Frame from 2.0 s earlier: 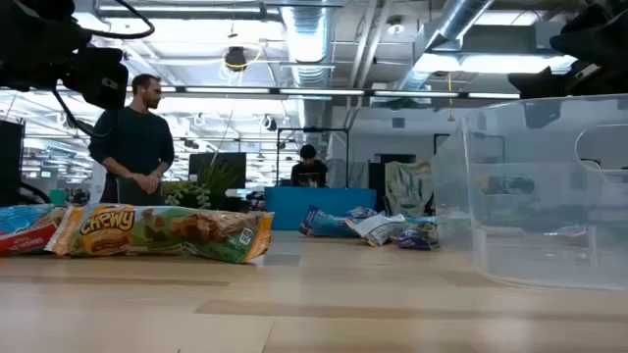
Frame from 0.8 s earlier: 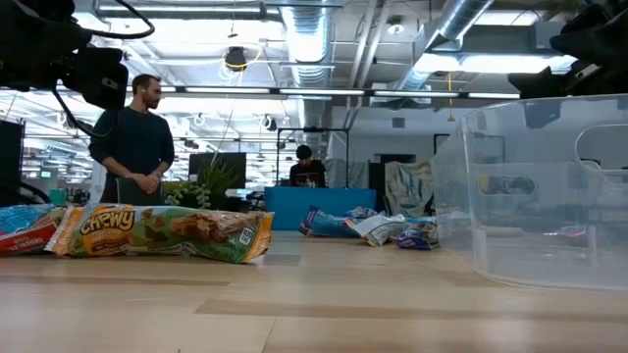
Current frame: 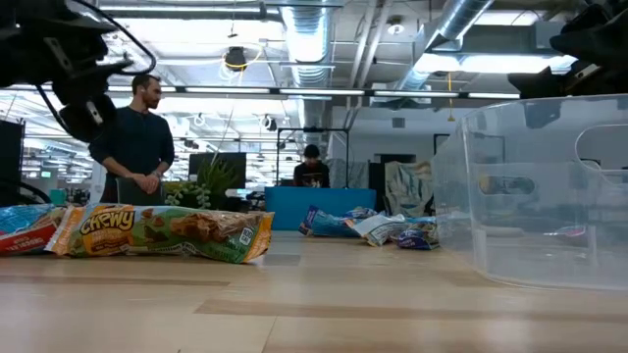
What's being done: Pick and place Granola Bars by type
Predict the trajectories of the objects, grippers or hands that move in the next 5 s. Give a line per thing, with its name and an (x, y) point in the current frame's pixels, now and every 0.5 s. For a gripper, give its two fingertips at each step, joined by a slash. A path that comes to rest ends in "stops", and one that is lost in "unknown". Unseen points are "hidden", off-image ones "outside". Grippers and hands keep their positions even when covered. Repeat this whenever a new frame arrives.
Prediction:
robot's left gripper: (135, 67)/(123, 39) (160, 90)/(160, 68) (162, 99)/(163, 77) (165, 74)/(165, 52) (186, 43)/(190, 26) (181, 67)/(188, 57) (173, 80)/(172, 71) (188, 70)/(184, 60) (188, 69)/(185, 59) (191, 70)/(189, 61) (204, 70)/(211, 61)
robot's right gripper: (549, 46)/(510, 78) (538, 53)/(503, 81) outside/(503, 45) outside/(486, 25) (464, 74)/(474, 96) (528, 150)/(564, 151) (547, 204)/(600, 200) (561, 235)/(620, 227) (524, 243)/(572, 242) (522, 236)/(528, 236) (406, 153)/(409, 154)

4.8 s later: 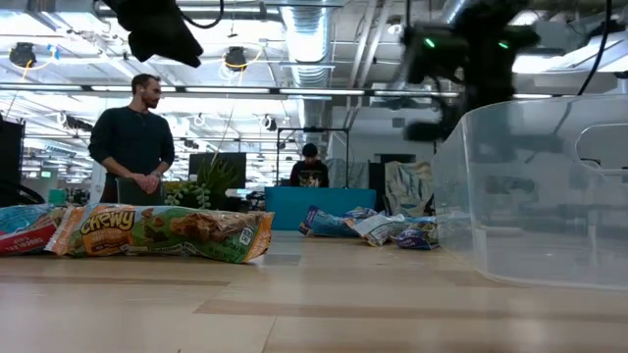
orange granola bar: hidden hidden hidden hidden hidden hidden hidden (135, 216) (143, 175) (220, 131) (296, 88)
robot's left gripper: (202, 64)/(204, 54) (208, 94)/(217, 86) (224, 100)/(234, 92) (225, 96)/(231, 86) (132, 132)/(123, 127) (108, 184)/(94, 184) (117, 212)/(104, 217) (112, 220)/(111, 220) (115, 188)/(115, 188) (207, 126)/(207, 126) (300, 90)/(300, 90)
robot's right gripper: (457, 197)/(463, 198) (366, 130)/(370, 131) (360, 149)/(364, 151) (350, 129)/(356, 137) (421, 88)/(418, 102) (443, 43)/(440, 62) (447, 31)/(444, 53) (447, 31)/(444, 53) (448, 26)/(444, 48) outside/(435, 24) (388, 15)/(393, 32)

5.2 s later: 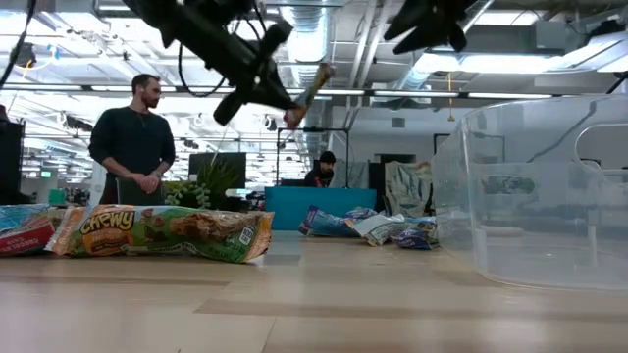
green Chewy granola bar: (161, 232) (161, 232) (161, 232) (161, 232) (161, 232) (161, 232) (161, 232) (166, 232) (190, 233) (214, 233) (234, 233)
orange granola bar: (309, 96) (304, 157) hidden hidden hidden hidden hidden hidden hidden hidden hidden
red granola bar: (25, 236) (25, 236) (25, 236) (25, 236) (25, 236) (25, 236) (22, 234) (38, 226) (128, 201) (217, 176) (289, 157)
robot's left gripper: (296, 111)/(296, 111) (304, 147)/(308, 145) (304, 111)/(309, 102) (206, 70)/(217, 54) (89, 110)/(112, 104) (50, 190)/(74, 194) (30, 232)/(57, 236) (57, 232)/(58, 232) (246, 124)/(246, 124) (284, 123)/(284, 123) (296, 160)/(298, 160)
robot's right gripper: (385, 41)/(394, 52) (388, 58)/(397, 68) (389, 54)/(396, 66) (420, 63)/(424, 76) (429, 65)/(431, 77) (428, 32)/(421, 50) (425, 19)/(416, 39) (426, 18)/(416, 38) (394, 25)/(391, 41) (407, 90)/(415, 97) (407, 105)/(415, 111)

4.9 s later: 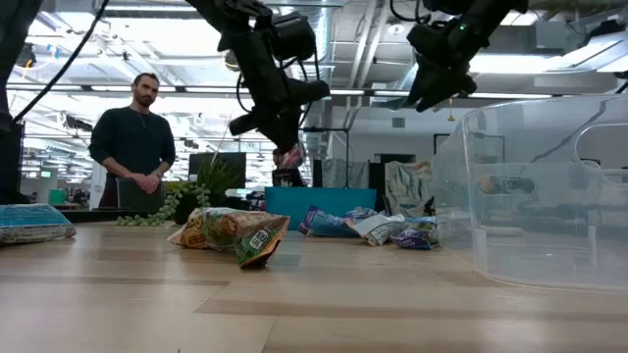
light blue granola bar: (31, 224) (31, 224) (31, 224) (31, 224) (31, 224) (31, 224) (31, 224) (90, 204) (182, 171) (275, 138) hidden
robot's left gripper: (296, 157)/(297, 157) (291, 161)/(302, 157) (239, 83)/(244, 80) (123, 98)/(148, 94) (55, 146)/(88, 153) outside/(32, 210) outside/(0, 233) (115, 186)/(118, 186) (272, 113)/(273, 112) (297, 121)/(299, 120) (298, 154)/(310, 149)
robot's right gripper: (408, 104)/(416, 110) (407, 104)/(415, 111) (404, 93)/(410, 102) (405, 82)/(408, 93) (408, 31)/(399, 50) (411, 12)/(398, 33) (408, 9)/(395, 30) (404, 14)/(392, 34) (380, 63)/(384, 74) (396, 93)/(404, 102) (401, 97)/(409, 105)

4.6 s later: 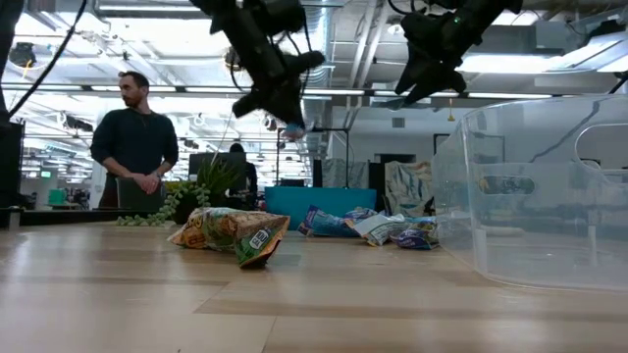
blue and white granola bar: (428, 225) (428, 225) (428, 225) (428, 225) (423, 216) (428, 100) (538, 41) (581, 216) (573, 219) (567, 222) (567, 222)
robot's left gripper: (299, 131)/(302, 130) (300, 148)/(313, 140) (306, 23)/(312, 6) outside outside outside outside outside (241, 27)/(241, 3) (238, 43)/(246, 22) (241, 43)/(249, 22)
robot's right gripper: (397, 94)/(405, 102) (406, 99)/(414, 108) (447, 158)/(456, 165) (430, 219)/(439, 220) (428, 228)/(430, 228) (422, 99)/(424, 100) (563, 9)/(568, 16) (550, 52)/(566, 72) (416, 50)/(415, 73) (404, 141)/(392, 149) (399, 191)/(384, 195)

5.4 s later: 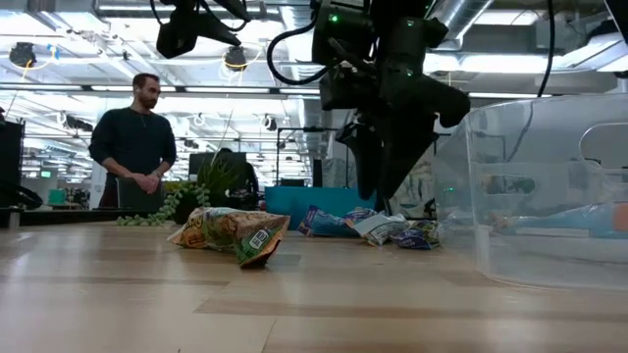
blue and white granola bar: (567, 222) (551, 226) (540, 228) stops
green and white granola bar: (379, 228) (378, 227) (389, 198) (420, 126) (451, 53) (519, 46) (535, 180) (539, 219) stops
clear plastic bin: (540, 191) (532, 191) stops
robot's left gripper: (241, 43)/(249, 22) (241, 43)/(249, 23) (241, 43)/(249, 22) (241, 37)/(246, 16) outside outside outside outside (172, 40)/(172, 20) (157, 37)/(151, 17) (189, 120)/(174, 108)
robot's right gripper: (385, 195)/(365, 197) (389, 223)/(369, 222) (389, 225)/(384, 225) (363, 167)/(363, 167) (405, 15)/(405, 15) outside (510, 35)/(504, 49) (363, 25)/(367, 48) (278, 117)/(291, 139) (262, 68)/(270, 91) outside/(380, 17)

